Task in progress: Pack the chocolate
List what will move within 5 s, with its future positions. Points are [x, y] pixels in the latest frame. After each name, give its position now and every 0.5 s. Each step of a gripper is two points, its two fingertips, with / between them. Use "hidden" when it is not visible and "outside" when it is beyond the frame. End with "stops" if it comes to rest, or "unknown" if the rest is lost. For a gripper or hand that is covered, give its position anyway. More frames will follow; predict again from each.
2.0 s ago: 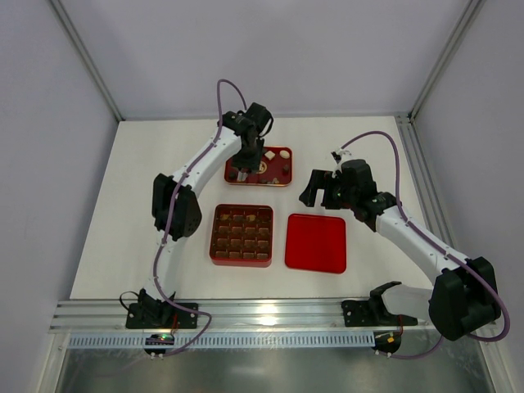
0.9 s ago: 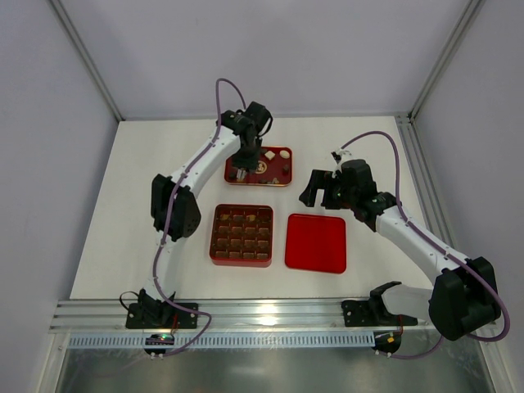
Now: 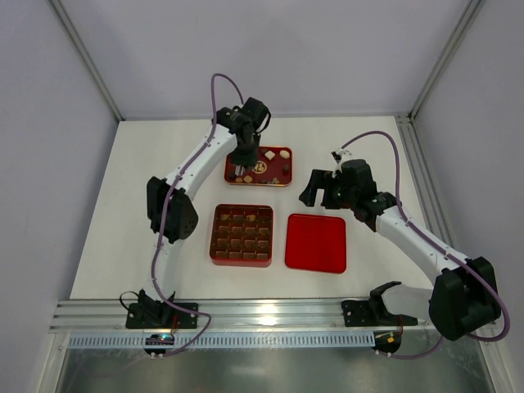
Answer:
metal tongs: [245, 161] [240, 165] [238, 173] [239, 175] [240, 177] [244, 174] [246, 170] [246, 169] stops
robot's left gripper: [242, 168]/[249, 169] [234, 172]/[245, 173] [234, 181]/[244, 183] [234, 181]/[244, 184] [235, 183]/[244, 186] [239, 182]/[247, 184] [242, 174]/[250, 176] [242, 174]/[249, 176] [241, 175]/[249, 176] [241, 175]/[248, 176] [241, 170]/[249, 172]

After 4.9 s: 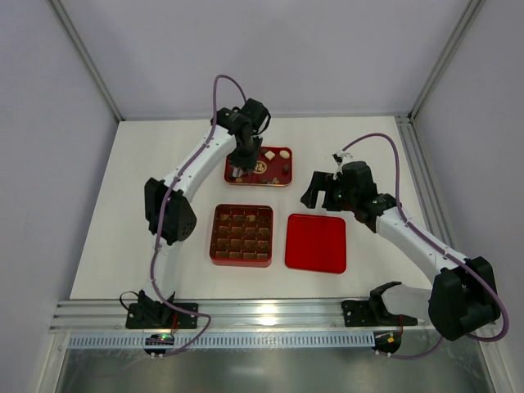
metal tongs: [246, 165] [245, 165] [241, 166] [240, 167] [240, 168] [239, 170] [238, 172] [238, 172] [239, 168] [239, 163] [235, 160]
robot's left gripper: [241, 171]/[249, 172] [237, 169]/[247, 172] [231, 172]/[242, 174] [232, 173]/[242, 175] [233, 174]/[243, 176] [234, 176]/[242, 178] [233, 177]/[242, 179] [234, 178]/[241, 179] [235, 173]/[241, 175] [235, 171]/[242, 172] [232, 165]/[239, 166]

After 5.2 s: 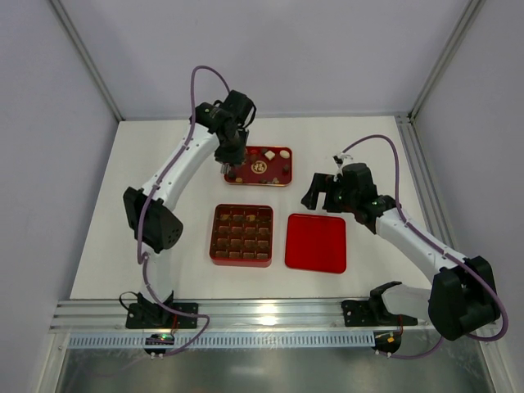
metal tongs: [233, 159] [220, 183] [203, 214] [206, 229] [207, 232] [209, 229] [223, 197] [237, 157] [244, 156] [246, 157] [246, 162]
robot's left gripper: [230, 165]/[237, 167] [217, 185]/[224, 186] [199, 216]/[206, 218] [201, 232]/[208, 233] [201, 236]/[209, 237] [200, 234]/[210, 236] [216, 198]/[227, 200] [234, 161]/[244, 163] [241, 162]/[250, 164] [241, 163]/[251, 166] [242, 166]/[251, 168]

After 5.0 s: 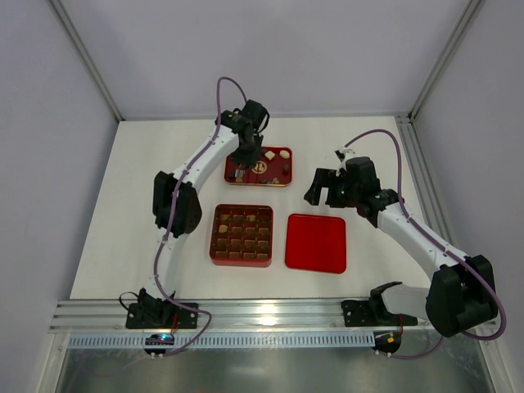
metal tongs: [246, 162] [246, 165] [246, 164] [244, 158] [242, 156] [235, 163] [228, 191] [222, 218] [218, 230] [218, 232] [221, 227]
robot's left gripper: [242, 166]/[251, 168] [242, 167]/[251, 169] [243, 168]/[250, 169] [242, 166]/[248, 167] [240, 164]/[246, 165] [233, 170]/[239, 171] [223, 194]/[230, 195] [218, 222]/[225, 224] [215, 235]/[221, 236] [212, 236]/[221, 238] [213, 232]/[224, 234]

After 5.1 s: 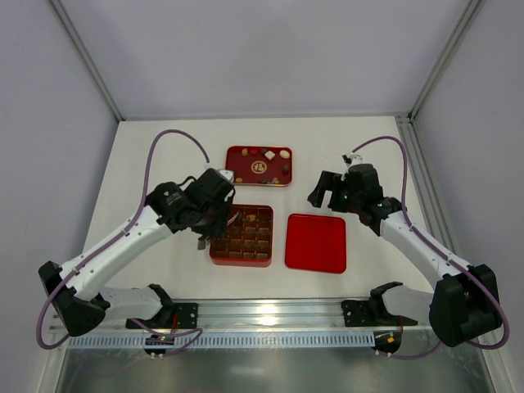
metal tongs: [221, 227] [238, 185] [257, 160] [273, 166] [275, 168] [274, 169] [275, 170] [273, 167] [267, 161] [249, 180] [235, 214]
dark chocolate: [286, 170] [286, 170] [286, 170] [286, 170] [286, 170] [286, 170] [286, 169] [284, 165] hidden [266, 167] [256, 202]
robot's left gripper: [213, 230]/[224, 232] [228, 187]/[240, 189] [251, 164]/[261, 166] [267, 168]/[277, 170] [268, 171]/[277, 174] [267, 172]/[276, 175] [268, 174]/[277, 177] [270, 173]/[276, 175] [266, 165]/[272, 167] [246, 182]/[252, 184] [231, 217]/[237, 219]

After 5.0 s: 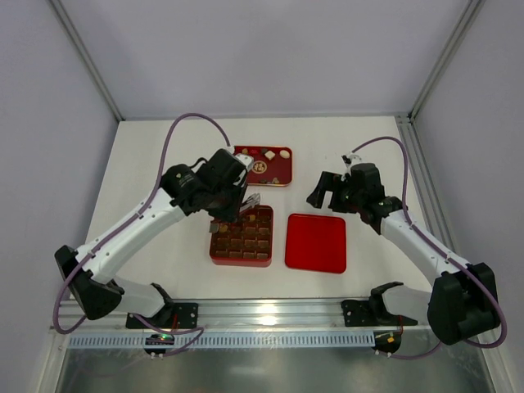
metal tongs: [236, 213] [232, 229] [232, 231] [232, 226] [220, 193] [183, 161] [181, 171] stops
dark chocolate: [256, 200] [251, 220] [251, 224] [250, 231] stops
red square lid: [316, 243] [316, 243] [316, 243] [316, 243] [316, 243] [316, 243] [316, 243] [316, 243] [316, 243] [315, 241] [312, 232]
robot's left gripper: [231, 216]/[237, 218] [228, 231]/[234, 233] [227, 234]/[234, 237] [226, 233]/[236, 237] [206, 183]/[219, 184] [178, 167]/[188, 165] [174, 178]/[190, 174] [171, 181]/[193, 176] [167, 167]/[192, 160] [201, 156]/[227, 148] [224, 180]/[249, 177]
robot's right gripper: [308, 200]/[332, 203] [306, 201]/[329, 204] [306, 202]/[329, 206] [306, 202]/[329, 206] [305, 203]/[328, 206] [302, 202]/[325, 204] [304, 206]/[327, 208] [308, 208]/[332, 210] [325, 216]/[349, 222] [336, 231]/[351, 237] [338, 236]/[343, 238]

